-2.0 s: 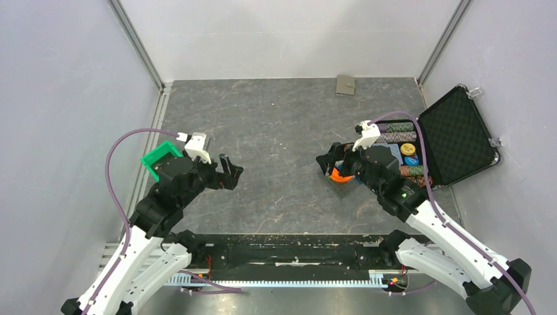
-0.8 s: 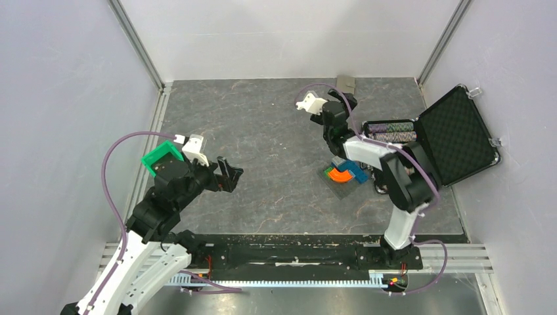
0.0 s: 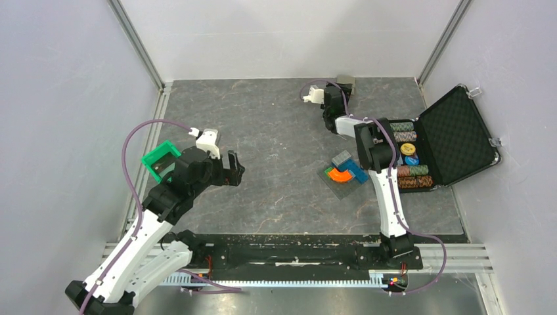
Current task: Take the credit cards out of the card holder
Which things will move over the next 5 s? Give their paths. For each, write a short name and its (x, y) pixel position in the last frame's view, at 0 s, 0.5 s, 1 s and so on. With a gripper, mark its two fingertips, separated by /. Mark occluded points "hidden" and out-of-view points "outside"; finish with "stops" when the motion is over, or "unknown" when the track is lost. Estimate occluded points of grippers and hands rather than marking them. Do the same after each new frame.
grey card holder: (346, 84) (345, 84) (345, 85) (330, 91) (311, 105) (288, 153) (285, 187) (290, 202) stops
robot's left gripper: (219, 165)/(243, 167) (214, 163)/(238, 165) (209, 162)/(234, 162) (206, 161)/(231, 162) (207, 161)/(232, 163) (212, 162)/(236, 164) (217, 168)/(240, 169) (221, 175)/(243, 175) (242, 193)/(260, 191) (254, 204)/(269, 200) (255, 204)/(270, 199)
robot's right gripper: (349, 97)/(352, 84) (348, 93)/(350, 82) (347, 89)/(347, 89) (336, 95)/(336, 95) (320, 116)/(320, 116) (298, 165)/(298, 165) (298, 197)/(298, 197) (288, 217)/(292, 210) (296, 206)/(304, 200) (290, 205)/(296, 202) (288, 203)/(293, 200)

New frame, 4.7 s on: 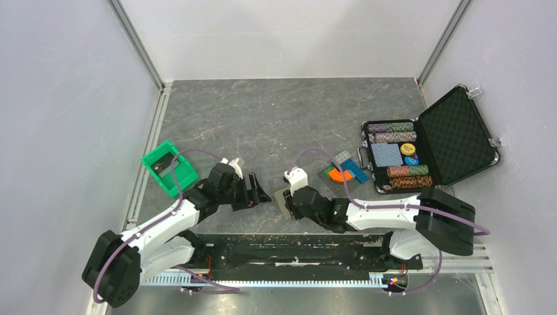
robot's left gripper: (255, 204)/(270, 199) (255, 204)/(270, 200) (255, 202)/(270, 197) (246, 198)/(264, 193) (245, 199)/(262, 194) (243, 198)/(261, 193) (239, 196)/(256, 191) (239, 199)/(257, 194) (256, 205)/(271, 201) (272, 205)/(275, 204) (267, 201)/(278, 198)

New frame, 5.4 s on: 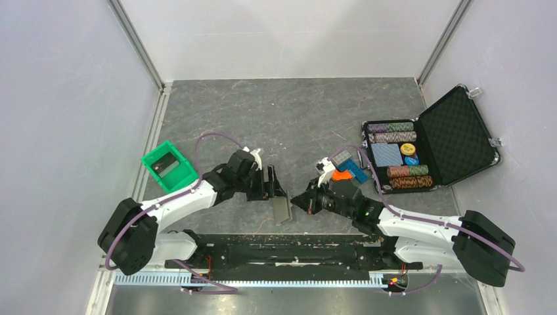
grey card holder: (282, 208) (282, 207) (282, 207) (278, 207) (277, 208) (282, 209) (292, 210) (294, 209) (292, 209) (289, 210) (284, 210)
robot's left gripper: (269, 197)/(285, 195) (270, 201)/(283, 199) (259, 201)/(269, 200) (254, 199)/(263, 199) (260, 202)/(263, 202) (267, 204)/(270, 203) (268, 193)/(278, 191) (293, 193)/(299, 192) (279, 189)/(288, 187) (277, 192)/(282, 190) (273, 207)/(273, 207)
robot's right gripper: (291, 200)/(291, 200) (290, 198)/(290, 198) (299, 199)/(299, 199) (303, 202)/(308, 200) (294, 199)/(302, 196) (290, 204)/(297, 202) (299, 205)/(304, 203) (299, 209)/(303, 208) (288, 207)/(292, 206) (276, 209)/(280, 208) (280, 209)/(283, 208)

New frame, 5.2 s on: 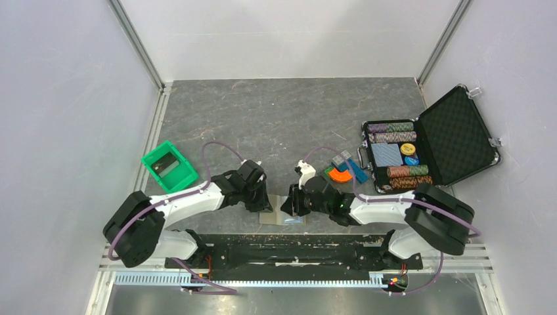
robot's right gripper: (282, 207)/(286, 205) (290, 205)/(297, 203) (292, 209)/(301, 206) (289, 209)/(299, 207) (288, 209)/(295, 208) (289, 209)/(300, 207) (294, 209)/(303, 207) (293, 210)/(301, 208) (286, 206)/(292, 205) (284, 209)/(285, 208) (284, 211)/(285, 211)

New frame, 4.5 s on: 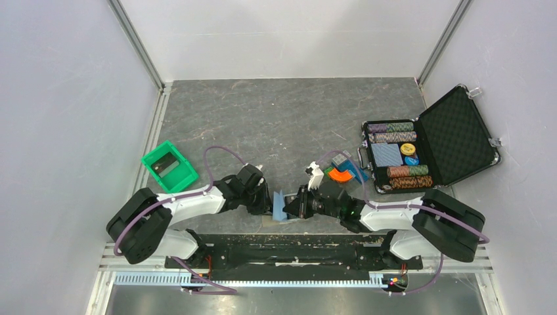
robot's left gripper: (273, 213)/(275, 212) (264, 214)/(271, 213) (266, 206)/(273, 205) (268, 212)/(275, 211) (268, 210)/(276, 209) (265, 203)/(272, 202) (263, 200)/(277, 199) (269, 198)/(283, 197) (268, 200)/(278, 199) (269, 202)/(275, 202) (275, 207)/(277, 207)
robot's right gripper: (284, 209)/(285, 208) (284, 211)/(285, 211) (295, 207)/(295, 207) (296, 205)/(299, 205) (290, 203)/(292, 203) (287, 204)/(289, 203) (284, 205)/(291, 204) (284, 206)/(291, 205) (281, 208)/(290, 205) (285, 206)/(292, 204) (289, 207)/(295, 205)

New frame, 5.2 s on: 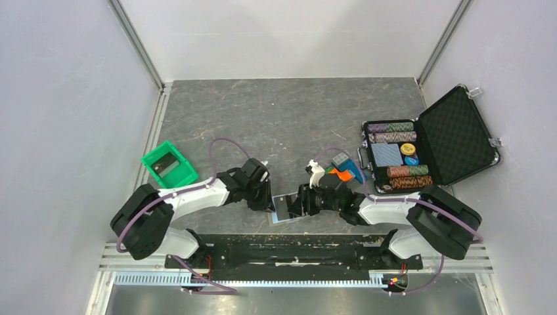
black credit card: (284, 207) (285, 207) (285, 207) (287, 206) (295, 203) (302, 194) (297, 199) (290, 207) stops
robot's left gripper: (273, 210)/(274, 210) (273, 210)/(274, 210) (273, 210)/(274, 210) (273, 210)/(274, 210) (273, 210)/(275, 210) (272, 205)/(280, 204) (273, 185)/(285, 187) (279, 193)/(286, 198) (281, 198)/(283, 199) (283, 202)/(283, 202) (283, 205)/(285, 206)
robot's right gripper: (288, 209)/(294, 207) (287, 210)/(294, 209) (287, 211)/(293, 209) (292, 208)/(292, 208) (302, 203)/(302, 203) (312, 194)/(312, 194) (303, 198)/(303, 198) (297, 208)/(297, 208) stops

